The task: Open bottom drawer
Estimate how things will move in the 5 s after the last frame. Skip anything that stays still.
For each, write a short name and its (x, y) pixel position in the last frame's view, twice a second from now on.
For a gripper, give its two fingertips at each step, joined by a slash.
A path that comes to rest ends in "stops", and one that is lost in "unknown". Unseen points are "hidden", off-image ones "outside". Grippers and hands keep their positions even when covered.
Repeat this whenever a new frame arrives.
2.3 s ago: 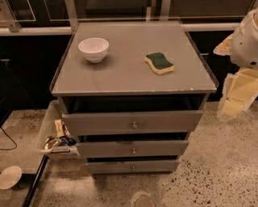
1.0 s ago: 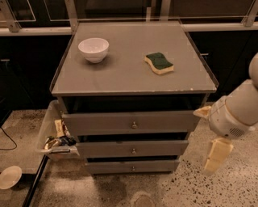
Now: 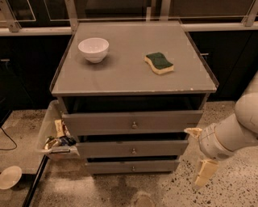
robot gripper: (185, 130)/(196, 188) (183, 137)/(194, 191) (181, 142)/(190, 192) (177, 145)/(185, 191) (174, 148)/(182, 192) (170, 152)/(178, 193) (164, 155)/(175, 193) (163, 156)/(172, 189) (161, 156)/(169, 188) (159, 156)/(165, 188) (158, 156)/(161, 188)

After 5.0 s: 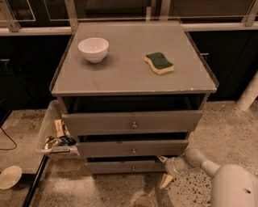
gray bottom drawer: (131, 156) (131, 156) (131, 156) (131, 156) (131, 156) (131, 156) (131, 158) (131, 158) (131, 159) (131, 160) (132, 161)
robot gripper: (158, 156)/(161, 188) (157, 157)/(158, 188) (156, 157)/(156, 189) (156, 157)/(154, 187) (157, 158)/(153, 184) (156, 158)/(152, 176) (153, 159)/(151, 170) (153, 160)/(151, 171) (153, 161)/(151, 172) (152, 161)/(151, 174) (155, 163)/(154, 174)

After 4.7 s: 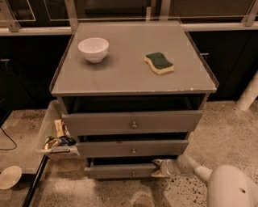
gray bottom drawer: (131, 160) (132, 163) (132, 168) (132, 168) (132, 169) (132, 170) (131, 171) (132, 172) (132, 173) stops
robot gripper: (152, 161)/(152, 175) (155, 165)/(155, 176) (157, 171)/(157, 182) (157, 171)/(157, 182) (158, 172)/(157, 183) (159, 173)/(158, 184) (160, 174)/(159, 186) (160, 175)/(159, 187) (161, 177)/(160, 188) (161, 178)/(160, 189) (162, 179)/(161, 190)

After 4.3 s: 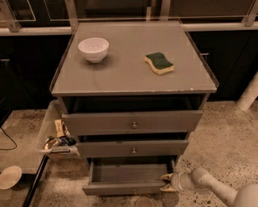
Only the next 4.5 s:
robot gripper: (161, 177)/(160, 189) (161, 179)/(161, 190) (162, 180)/(161, 191) (163, 181)/(162, 193) (164, 183)/(163, 194) (164, 183)/(164, 196) (164, 182)/(164, 199) (165, 178)/(167, 204) (167, 170)/(172, 205) (168, 166)/(175, 205)

